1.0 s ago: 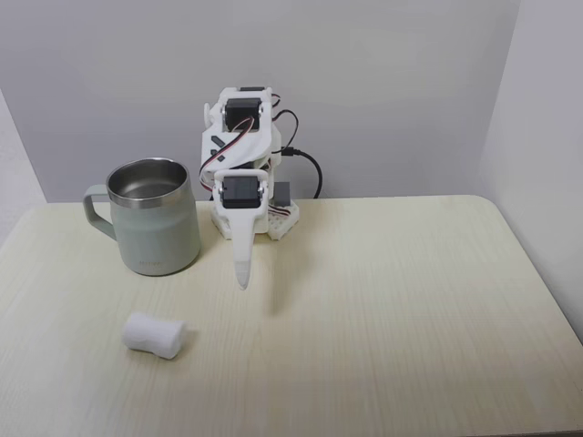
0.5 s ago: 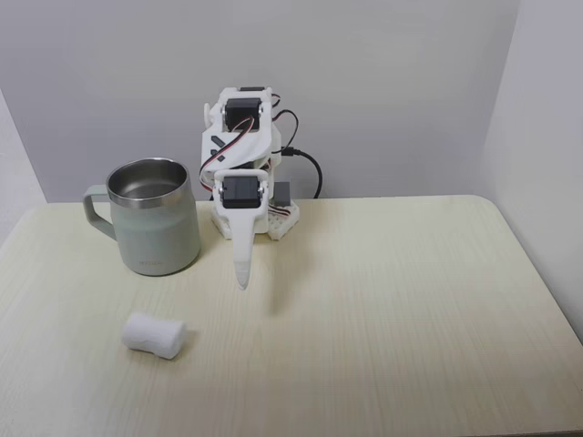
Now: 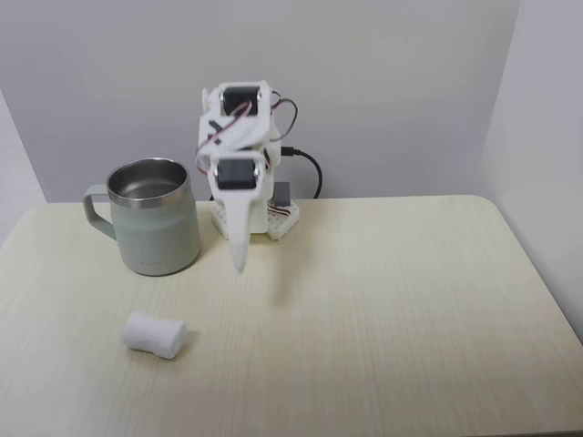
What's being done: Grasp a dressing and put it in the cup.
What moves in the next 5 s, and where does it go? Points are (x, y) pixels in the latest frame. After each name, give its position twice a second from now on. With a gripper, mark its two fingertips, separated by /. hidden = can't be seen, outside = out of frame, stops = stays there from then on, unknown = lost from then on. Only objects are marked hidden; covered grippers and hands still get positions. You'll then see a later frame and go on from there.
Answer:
white gauze roll: (155, 335) (155, 335) (155, 335) (155, 335) (147, 286) (124, 220) (101, 168) (115, 164) (125, 165) hidden hidden
white robot gripper: (240, 271)/(240, 267) (163, 248)/(178, 242) (153, 307)/(172, 282) (143, 366)/(167, 321) (137, 307)/(157, 275) (114, 234)/(135, 212) (91, 179)/(117, 161) (108, 177)/(127, 160) (117, 179)/(136, 161) (111, 182)/(137, 164) (107, 185)/(138, 167)

